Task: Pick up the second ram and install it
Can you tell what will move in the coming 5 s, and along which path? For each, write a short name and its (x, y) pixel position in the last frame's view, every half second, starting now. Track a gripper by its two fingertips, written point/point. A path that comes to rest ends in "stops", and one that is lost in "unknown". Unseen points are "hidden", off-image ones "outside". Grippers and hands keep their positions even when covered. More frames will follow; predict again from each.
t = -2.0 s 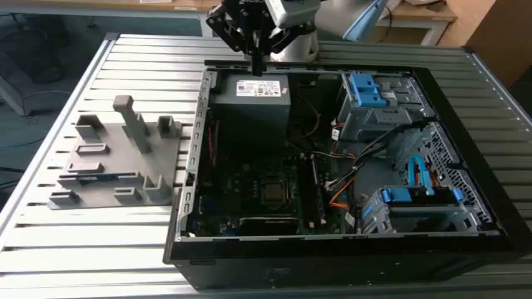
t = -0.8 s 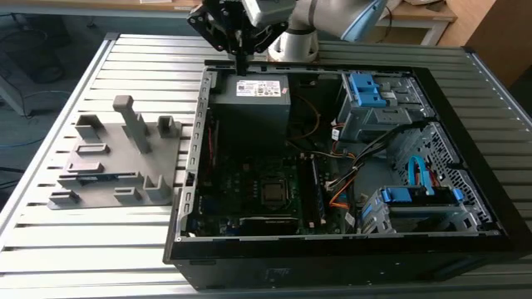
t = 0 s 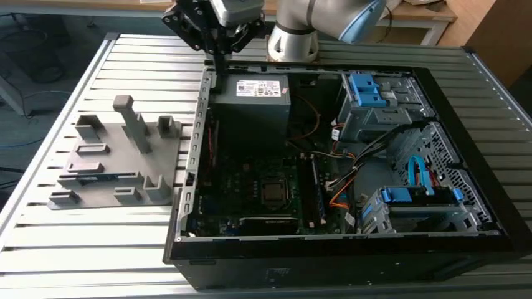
gripper: (223, 71)/(223, 71) (213, 71)/(213, 71) (205, 71)/(205, 71) (197, 70)/(197, 70) (187, 70)/(187, 70) (177, 70)/(177, 70) (169, 70)/(169, 70) (161, 70)/(161, 70) (151, 69)/(151, 69) (142, 69)/(142, 69) (133, 69)/(133, 69)

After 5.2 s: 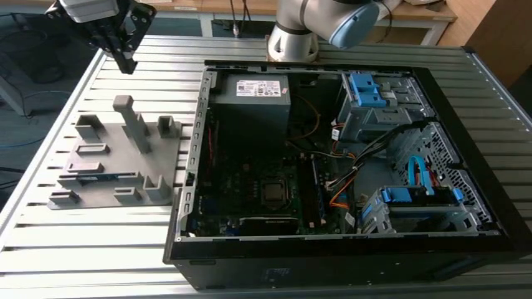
gripper: (130, 69)/(130, 69) (122, 69)/(122, 69) (111, 69)/(111, 69) (103, 69)/(102, 69) (95, 70)/(95, 70) (89, 71)/(89, 71) (85, 73)/(85, 72) (83, 78)/(83, 78) (80, 87)/(80, 87) (79, 93)/(79, 93) (79, 98)/(79, 98)

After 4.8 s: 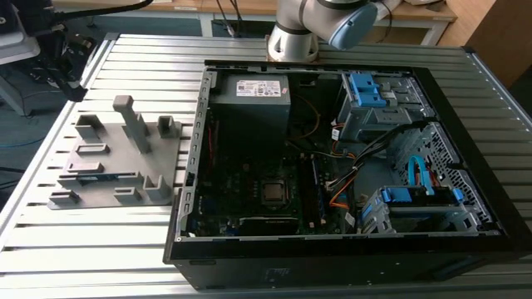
gripper: (79, 96)/(79, 96) (79, 99)/(79, 99) (80, 103)/(79, 103) (81, 107)/(81, 107) (82, 111)/(82, 111) (84, 116)/(84, 116) (85, 120)/(85, 120) (87, 124)/(87, 124) (89, 128)/(89, 128) (90, 132)/(90, 132) (92, 135)/(91, 135)

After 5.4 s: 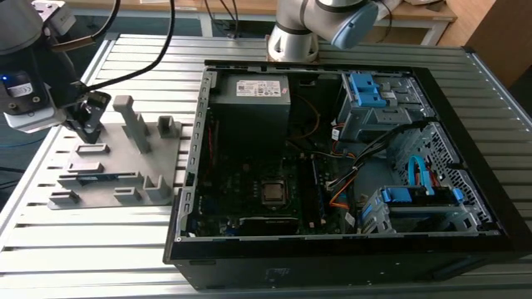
gripper: (93, 138)/(92, 138) (94, 141)/(94, 141) (95, 145)/(95, 145) (97, 148)/(97, 148) (99, 152)/(98, 152) (100, 155)/(100, 155) (97, 157)/(97, 157) (97, 158)/(97, 158) (98, 160)/(98, 160) stops

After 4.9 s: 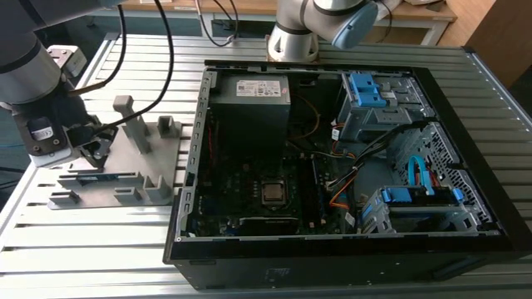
gripper: (100, 163)/(100, 163) (101, 164)/(101, 164) (102, 166)/(102, 166) (103, 167)/(103, 167) (104, 169)/(104, 169) (105, 170)/(105, 170) (106, 172)/(106, 172) stops

